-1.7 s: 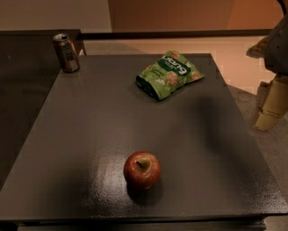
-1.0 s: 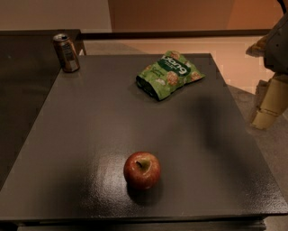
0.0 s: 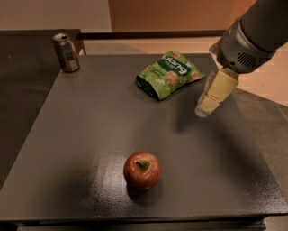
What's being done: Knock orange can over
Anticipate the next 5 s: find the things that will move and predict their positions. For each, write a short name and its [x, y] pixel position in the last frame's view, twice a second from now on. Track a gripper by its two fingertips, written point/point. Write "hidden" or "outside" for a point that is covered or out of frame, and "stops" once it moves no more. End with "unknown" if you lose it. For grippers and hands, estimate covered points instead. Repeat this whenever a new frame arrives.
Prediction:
robot gripper: [201, 114]/[210, 50] [178, 100]/[191, 45] [158, 89]/[175, 41] [140, 79]/[160, 36] [121, 69]/[145, 31] [105, 64]/[132, 28] [95, 65]/[121, 31] [88, 66]/[113, 34] [83, 67]/[108, 36] [77, 64]/[100, 35] [71, 62]/[93, 35]

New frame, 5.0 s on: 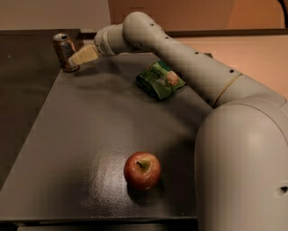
orange can: [66, 53] [66, 53] [66, 53] [66, 53] [66, 53] [69, 50] [73, 46] [78, 44] [83, 49] [85, 60] [89, 70]
robot gripper: [71, 62]/[93, 35] [64, 64]/[86, 37] [57, 65]/[78, 39] [52, 65]/[72, 41] [54, 58]/[64, 47] [56, 54]/[67, 44] [61, 52]/[71, 42] [67, 51]/[75, 41] [74, 58]/[81, 46] [79, 70]/[85, 56] [86, 81]/[90, 65]

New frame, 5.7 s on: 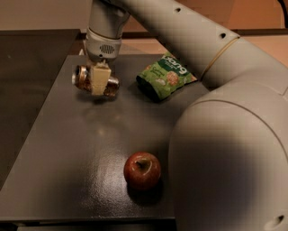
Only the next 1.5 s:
orange can: [96, 82] [99, 83] [102, 85] [104, 86]
robot gripper: [97, 94]/[99, 77] [101, 96]/[102, 78] [105, 98]/[104, 80] [108, 99]/[106, 81]

